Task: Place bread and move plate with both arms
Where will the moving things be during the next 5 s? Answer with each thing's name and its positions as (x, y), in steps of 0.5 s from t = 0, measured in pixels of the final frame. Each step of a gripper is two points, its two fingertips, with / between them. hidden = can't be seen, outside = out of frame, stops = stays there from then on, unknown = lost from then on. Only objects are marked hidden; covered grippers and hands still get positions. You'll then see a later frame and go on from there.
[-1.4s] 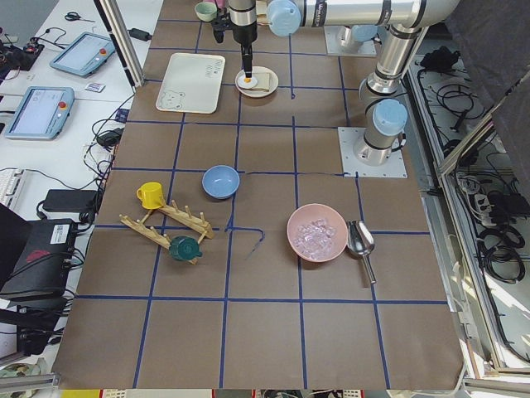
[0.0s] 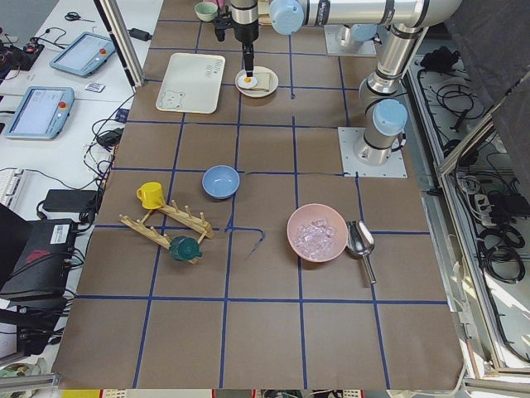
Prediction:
robot's right gripper: outside outside outside outside outside (258, 4)/outside (264, 16)/(264, 4) (267, 18)/(266, 5) (267, 16)/(267, 6) (268, 14)/(268, 9) (270, 11)/(270, 10)

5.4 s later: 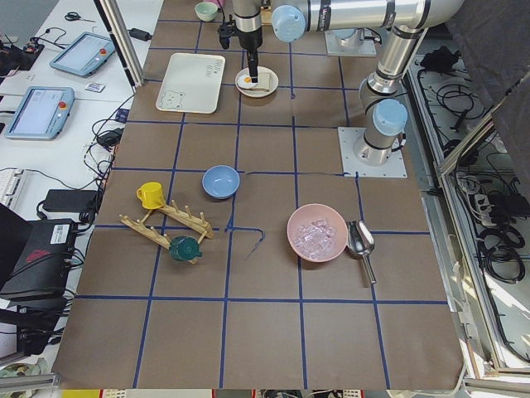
brown-crusted bread slice: (263, 6) hidden hidden hidden hidden (251, 66) (252, 67) (254, 68) (256, 69) (256, 72) (256, 76)
robot's right gripper: (267, 5)/(267, 4) outside (253, 11)/(253, 9) (254, 45)/(254, 44) (254, 60)/(254, 59) (255, 65)/(255, 63) (256, 64)/(256, 63) (260, 64)/(260, 62) (259, 66)/(259, 63) (255, 71)/(256, 60) (243, 64)/(246, 50)

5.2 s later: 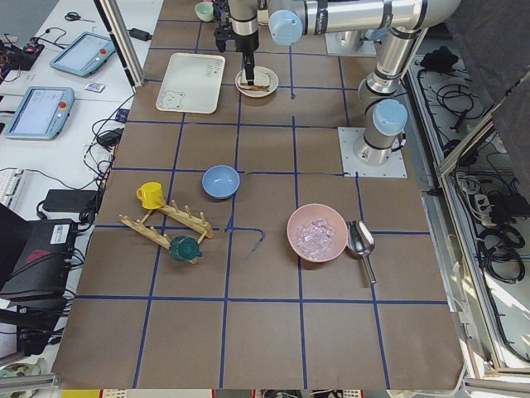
round cream plate: (257, 81) (257, 81) (257, 81) (257, 81) (257, 81) (257, 81) (254, 80) (251, 78) (240, 74) (225, 67) (211, 65)
brown-crusted bread slice: (256, 78) (256, 78) (256, 78) (256, 78) (256, 78) (256, 78) (253, 77) (250, 75) (239, 71) (224, 64) (209, 62)
robot's left gripper: (251, 86)/(249, 69) (246, 90)/(245, 72) (245, 98)/(243, 81) (249, 101)/(248, 86) (251, 103)/(251, 89) (256, 105)/(256, 92) (257, 105)/(257, 96) (255, 98)/(255, 97) (245, 87)/(245, 86) (232, 82)/(232, 81) (204, 84)/(204, 83)
robot's right gripper: (239, 49)/(240, 35) (239, 5)/outside outside outside outside outside stops

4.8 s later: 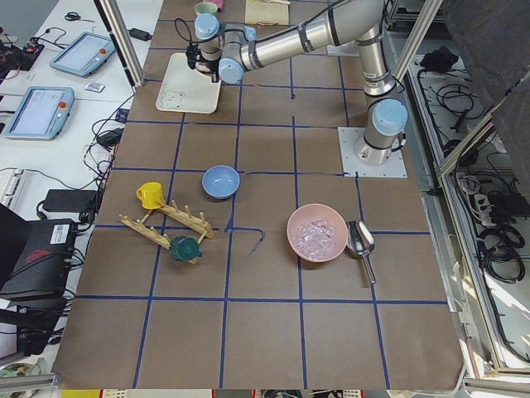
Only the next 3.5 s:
round cream plate: (215, 63) (204, 70) (193, 76) stops
brown-crusted bread slice: (214, 60) (202, 66) (190, 73) stops
robot's left gripper: (213, 81)/(213, 81) (194, 89)/(194, 88) (190, 96)/(190, 90) (190, 97)/(190, 81) (194, 84)/(193, 65) (217, 81)/(215, 64) (241, 81)/(240, 65) (250, 78)/(248, 61)

